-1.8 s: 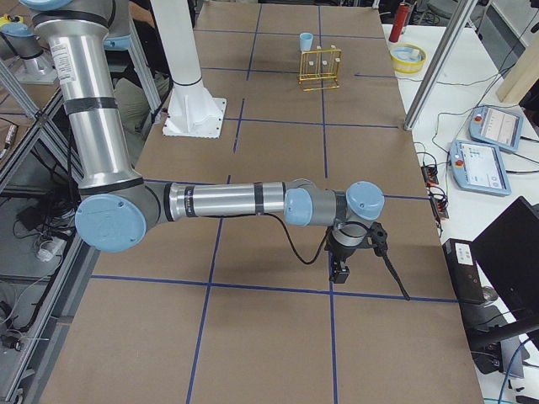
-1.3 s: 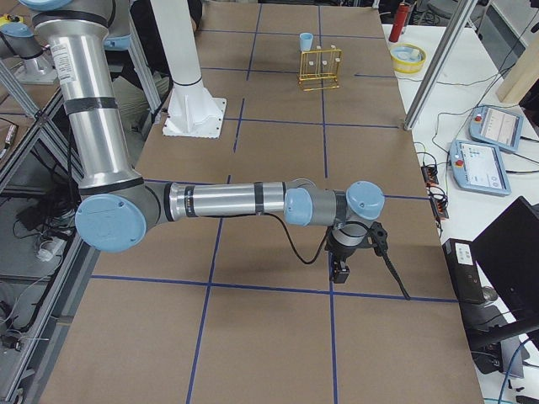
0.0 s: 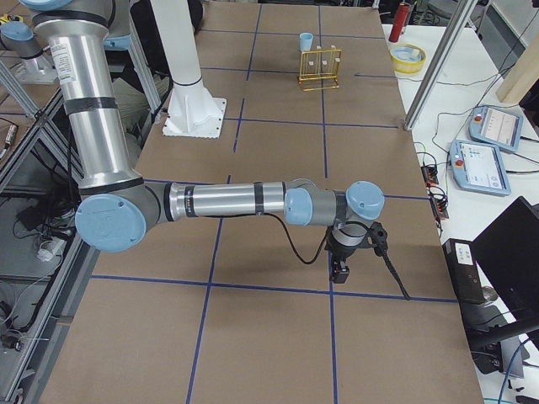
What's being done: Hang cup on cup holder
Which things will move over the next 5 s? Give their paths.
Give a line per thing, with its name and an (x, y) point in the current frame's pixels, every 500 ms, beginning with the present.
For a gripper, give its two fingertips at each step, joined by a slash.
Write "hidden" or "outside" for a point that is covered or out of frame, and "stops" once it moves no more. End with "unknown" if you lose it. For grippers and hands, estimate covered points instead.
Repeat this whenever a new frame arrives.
robot's left gripper: outside outside outside outside/(323, 2) (318, 4)/(318, 11) (315, 9)/(315, 15) (311, 19)/(312, 26) (307, 25)/(309, 32) (304, 29)/(306, 36) (301, 32)/(303, 41) (300, 36)/(303, 44)

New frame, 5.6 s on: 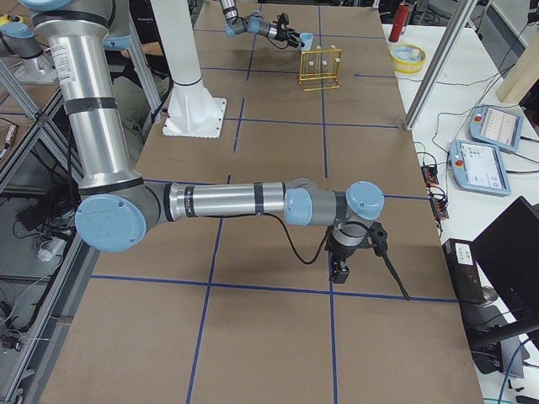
light blue cup: (306, 41) (306, 41) (306, 41) (306, 41) (306, 41) (306, 40) (307, 40) (307, 39) (308, 38) (308, 34) (307, 29)
robot's left gripper: (301, 40)/(303, 48) (301, 42)/(303, 50) (302, 43)/(305, 51) (304, 40)/(307, 49) (305, 43)/(309, 51) (306, 43)/(310, 51) (308, 45)/(311, 51) (310, 44)/(313, 50) (311, 44)/(312, 49) (312, 43)/(311, 48) (311, 37)/(309, 44)

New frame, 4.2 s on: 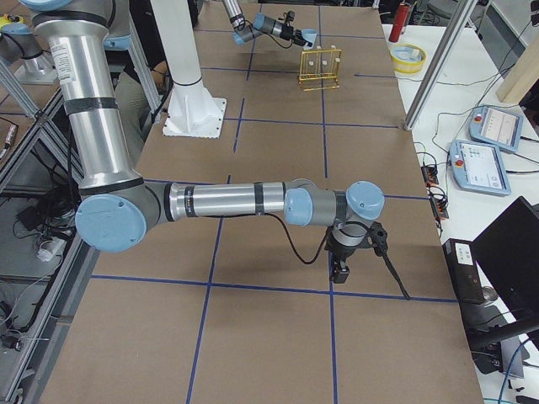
light blue cup: (308, 38) (307, 32) (306, 26) (306, 21) (306, 17) (306, 13) (307, 10) (309, 8) (309, 11) (307, 20) (304, 29)
robot's left gripper: (312, 43)/(311, 48) (312, 42)/(311, 47) (311, 33)/(308, 42) (312, 21)/(309, 33) (313, 12)/(310, 26) (313, 8)/(311, 22) (313, 2)/(312, 14) (315, 2)/(314, 8) (318, 8)/(316, 8) (315, 19)/(313, 17) (310, 30)/(307, 27)

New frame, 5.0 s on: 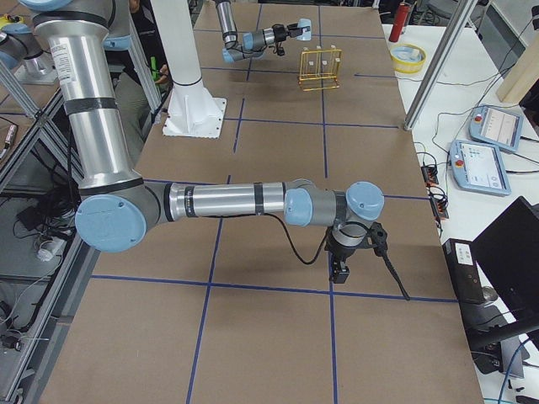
light blue cup: (304, 29) (303, 32) (303, 35) (305, 35) (306, 36) (306, 38) (306, 40) (306, 41) (306, 42) (306, 45) (306, 52)
robot's left gripper: (310, 30)/(307, 27) (308, 37)/(306, 34) (307, 38)/(305, 35) (311, 34)/(308, 31) (312, 38)/(310, 34) (311, 40)/(309, 37) stops

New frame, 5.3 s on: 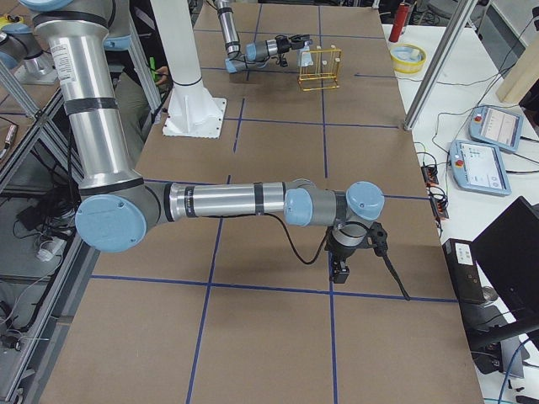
robot's left gripper: (311, 43)/(309, 39) (313, 41)/(310, 36) (315, 35)/(314, 30) (316, 25)/(315, 21) (315, 17)/(315, 15) (315, 14)/(315, 13) (314, 9)/(315, 14) outside/(316, 11) outside/(318, 6) (325, 2)/(318, 19) (329, 8)/(317, 21)

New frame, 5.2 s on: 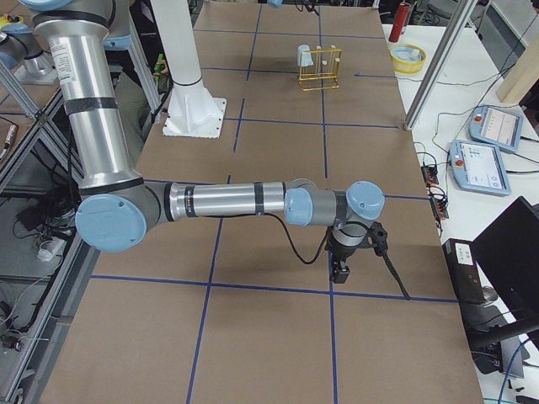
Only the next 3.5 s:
robot's left gripper: (331, 7)/(318, 18) outside/(319, 4) outside/(317, 5) (316, 0)/(314, 6) outside/(312, 4) outside/(312, 2) stops

